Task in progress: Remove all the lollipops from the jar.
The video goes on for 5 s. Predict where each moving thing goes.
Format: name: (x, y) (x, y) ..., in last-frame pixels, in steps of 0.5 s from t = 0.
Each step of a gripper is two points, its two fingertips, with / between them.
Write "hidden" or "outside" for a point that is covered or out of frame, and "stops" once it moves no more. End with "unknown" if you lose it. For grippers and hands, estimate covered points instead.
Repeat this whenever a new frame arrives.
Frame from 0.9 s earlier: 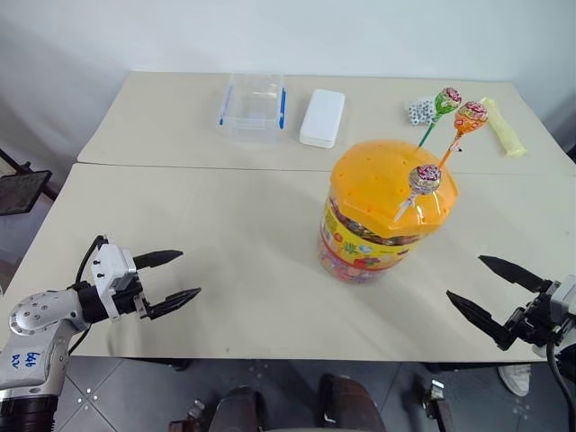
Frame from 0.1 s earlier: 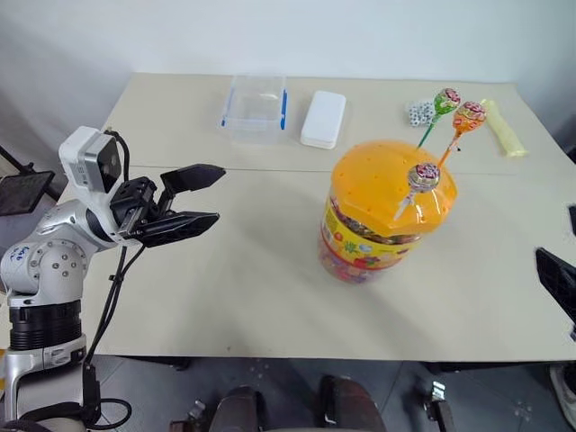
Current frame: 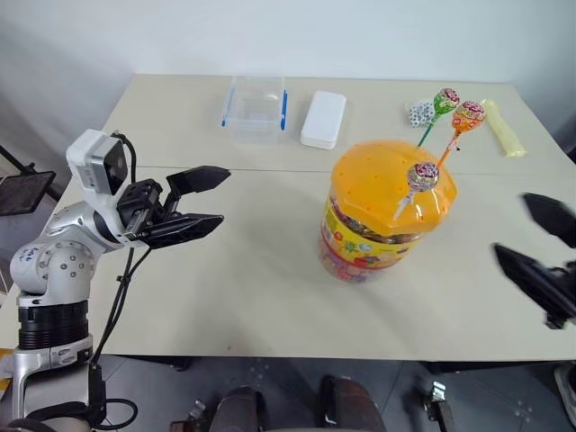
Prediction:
purple lollipop with white stick: (419, 186) (427, 190) (438, 191) hidden (545, 269) (508, 284) (485, 296) stops
orange lollipop: (465, 126) (475, 129) (485, 132) (489, 135) (475, 130) (473, 129) (479, 130) (489, 152) (506, 206) (524, 259) (524, 275)
green lollipop: (442, 110) (449, 111) (455, 112) (461, 113) (451, 110) (450, 110) (454, 110) (456, 111) (455, 110) stops
left gripper: (231, 173)/(224, 218) (242, 176)/(236, 222) (252, 176)/(247, 223) (265, 174)/(260, 224) (275, 197)/(271, 248) (270, 183)/(269, 232) (265, 164)/(266, 209) (269, 164)/(269, 209) (281, 180)/(277, 230) (293, 197)/(285, 251) (288, 139)/(289, 185)
right gripper: (521, 194)/(492, 244) (449, 197)/(433, 227) (394, 197)/(390, 208) (530, 143)/(526, 148) (537, 250)/(532, 253) (519, 205)/(503, 221) (474, 158)/(457, 180) (460, 174)/(451, 188) (495, 225)/(486, 235) (530, 276)/(521, 281) (534, 170)/(515, 189)

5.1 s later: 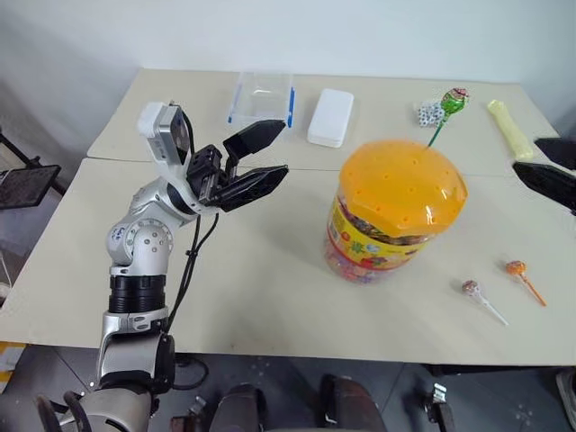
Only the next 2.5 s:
green lollipop: (450, 109) (458, 112) (461, 111) (567, 97) (544, 271) (472, 239)
left gripper: (286, 123)/(289, 167) (293, 121)/(300, 158) (292, 123)/(300, 160) (305, 166)/(301, 220) (307, 216)/(298, 269) (272, 205)/(269, 255)
right gripper: (534, 141)/(512, 164) (451, 126)/(433, 143) (439, 126)/(433, 131) (571, 83)/(566, 87) (540, 278)/(536, 281) (536, 214)/(506, 246)

